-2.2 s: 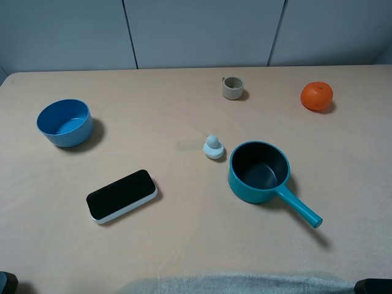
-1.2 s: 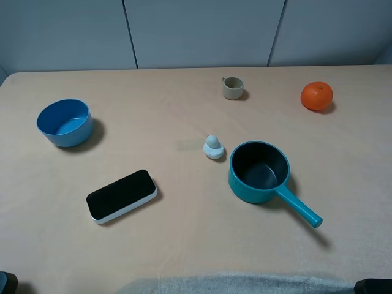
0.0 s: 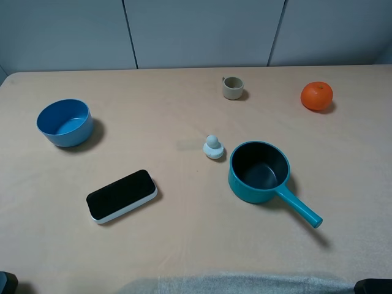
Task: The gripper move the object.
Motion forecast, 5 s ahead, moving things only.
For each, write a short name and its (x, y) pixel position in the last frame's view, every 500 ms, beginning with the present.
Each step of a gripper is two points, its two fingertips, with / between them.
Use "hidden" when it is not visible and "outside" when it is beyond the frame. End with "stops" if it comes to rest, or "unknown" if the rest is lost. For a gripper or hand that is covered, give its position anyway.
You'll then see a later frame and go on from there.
black robot gripper: outside (346, 138)/(349, 133) (309, 146)/(312, 142) (287, 153)/(295, 146) (279, 160)/(298, 148) (271, 166)/(300, 150) (266, 172)/(300, 154) (267, 173)/(298, 157) (271, 170)/(291, 159) (278, 166)/(282, 163) (278, 163)/(281, 160)

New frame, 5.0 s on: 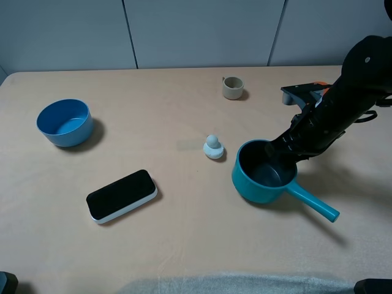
teal saucepan: (273, 177) (275, 162) (258, 137) (241, 111) (220, 90) (189, 83) (164, 82) (145, 84) (133, 88) (127, 90) (127, 93)
black robot gripper: (277, 164)/(281, 161) (281, 150)/(284, 147) (266, 125)/(270, 122) (252, 101)/(256, 98) (233, 81)/(237, 78) (200, 75)/(205, 73) (174, 75)/(178, 73) (155, 77)/(159, 75) (142, 82)/(146, 81) (134, 86)/(138, 85) (133, 88)/(137, 87)

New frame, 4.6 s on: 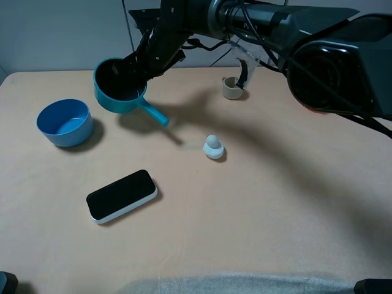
teal saucepan: (126, 91) (127, 93) (127, 97) (123, 100) stops
black robot gripper: (133, 86)/(137, 85) (133, 89)/(137, 88) (132, 93)/(137, 92) (127, 99)/(141, 95) (119, 102)/(153, 90) (118, 91)/(154, 79) (119, 86)/(155, 73) (123, 78)/(164, 65) (131, 63)/(176, 48) (148, 48)/(197, 31) (195, 29)/(255, 8)

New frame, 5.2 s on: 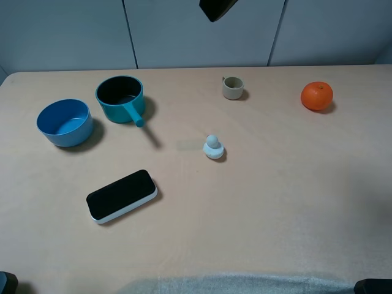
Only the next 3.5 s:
black robot gripper: (213, 21)/(276, 0) (290, 55)/(355, 6) outside outside outside outside outside outside

